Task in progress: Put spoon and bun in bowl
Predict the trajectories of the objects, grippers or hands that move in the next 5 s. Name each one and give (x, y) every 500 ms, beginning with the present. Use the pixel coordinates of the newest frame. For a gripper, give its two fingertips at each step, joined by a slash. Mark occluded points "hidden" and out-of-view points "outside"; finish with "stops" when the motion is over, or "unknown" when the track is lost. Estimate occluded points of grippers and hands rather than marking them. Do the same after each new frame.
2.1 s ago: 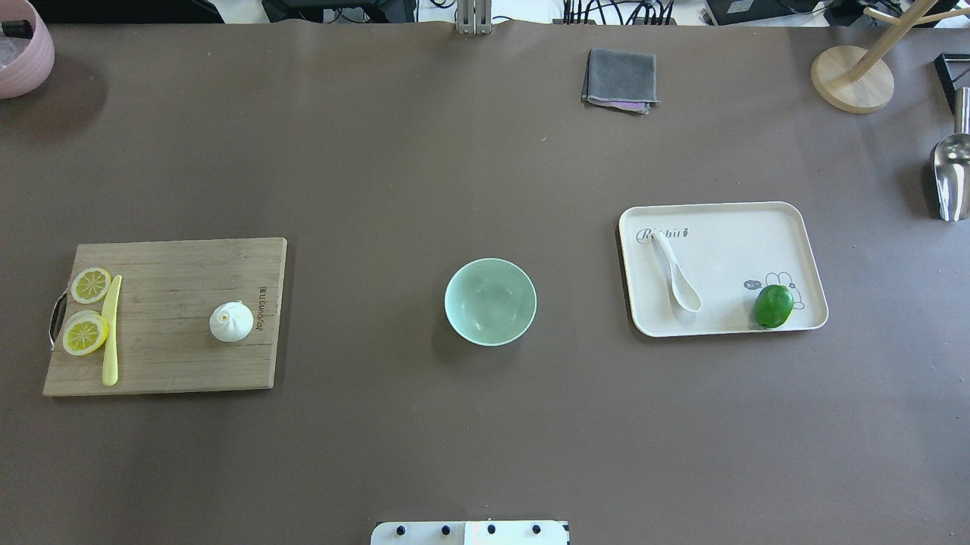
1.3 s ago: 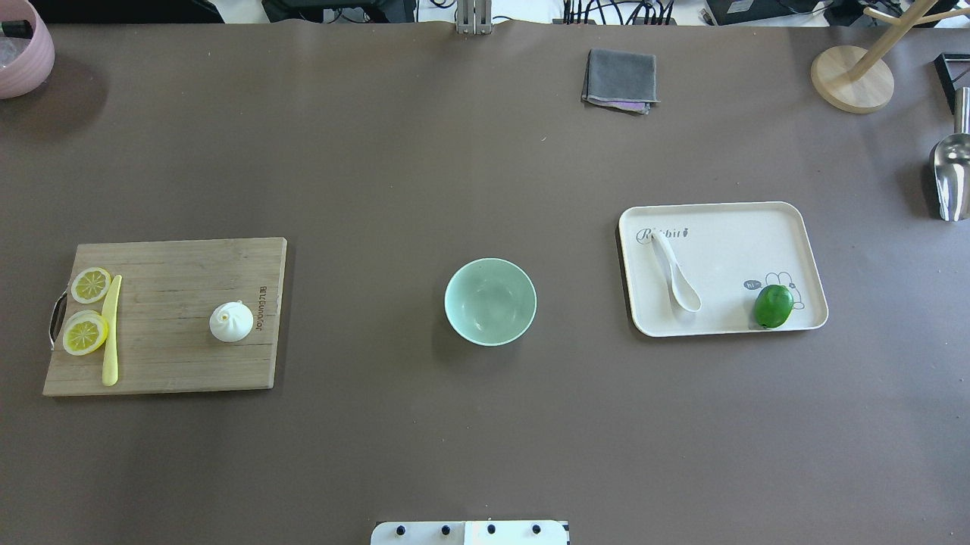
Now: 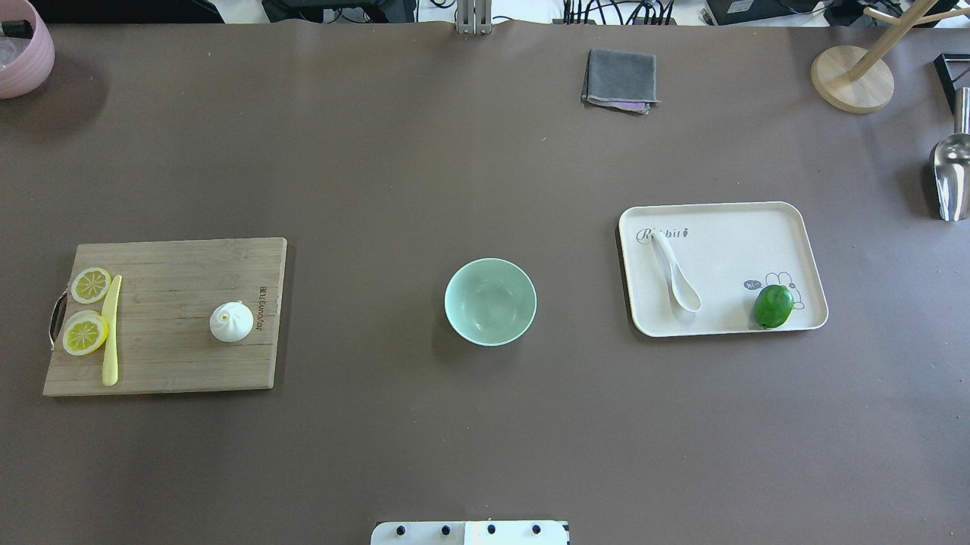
white steamed bun: (232, 321) (232, 321) (232, 321) (232, 321) (232, 321) (232, 321) (232, 321) (233, 320) (246, 314) (318, 288) (390, 262)
robot's left gripper: outside outside outside/(27, 171) (113, 166)/(165, 182) (203, 239)/(253, 254) (208, 286)/(256, 302) (209, 304)/(257, 322) (214, 309)/(253, 323) (235, 307)/(244, 311) (307, 256)/(316, 259) (413, 243)/(420, 245)
robot's right gripper: outside outside outside (908, 185)/(964, 172) (825, 207)/(879, 196) (796, 212)/(848, 201) (781, 214)/(833, 203) (774, 213)/(826, 202) (771, 214)/(822, 203) (754, 211)/(805, 201) (721, 199)/(771, 189)

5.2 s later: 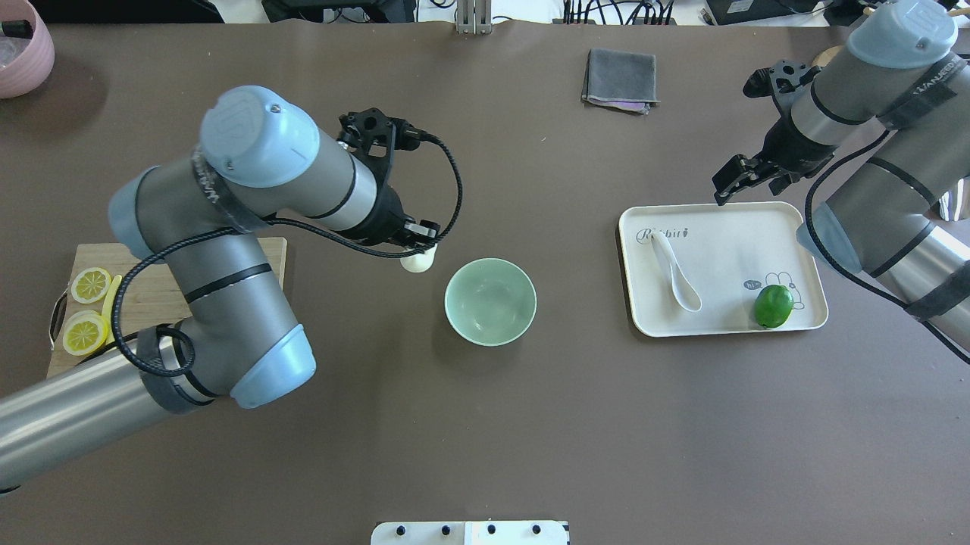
white steamed bun: (417, 253) (438, 275) (459, 297) (480, 319) stops
white ceramic spoon: (677, 276) (677, 276) (677, 276) (677, 276) (677, 276) (677, 276) (679, 274) (674, 247) (636, 205) (541, 229) (511, 250)
robot's left gripper: (449, 249)/(456, 250) (480, 264)/(490, 266) (468, 255)/(508, 264) (459, 242)/(515, 255) (453, 229)/(509, 241) (448, 228)/(504, 240) (444, 230)/(499, 242) (440, 217)/(495, 228) (369, 172)/(421, 189) (233, 118)/(279, 143) (189, 96)/(235, 121)
robot's right gripper: (707, 201)/(758, 192) (678, 214)/(729, 207) (659, 227)/(711, 219) (644, 248)/(695, 239) (652, 267)/(698, 258) (656, 269)/(694, 261) (668, 262)/(680, 260) (663, 235)/(672, 234) (618, 182)/(628, 181) (527, 196)/(538, 196) (490, 260)/(500, 260)

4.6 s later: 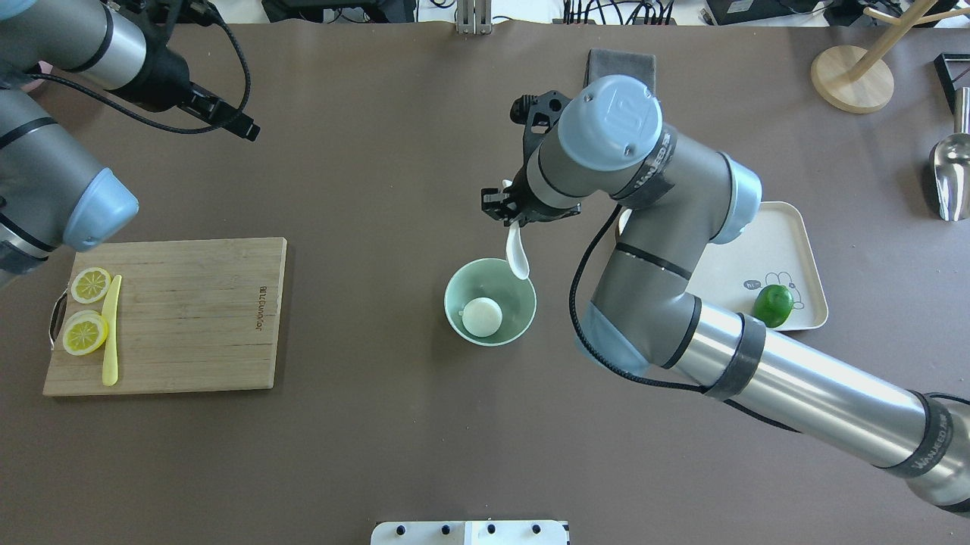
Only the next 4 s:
white ceramic spoon: (515, 238) (509, 254) (503, 270) (499, 283) stops
robot's left gripper: (211, 109)/(258, 134) (187, 95)/(234, 120) (181, 92)/(228, 117) (111, 65)/(163, 87) outside outside outside outside outside
robot's right gripper: (510, 216)/(520, 216) (491, 265)/(501, 265) (497, 230)/(537, 233) (615, 177)/(677, 170) (835, 145)/(901, 129) outside outside stops

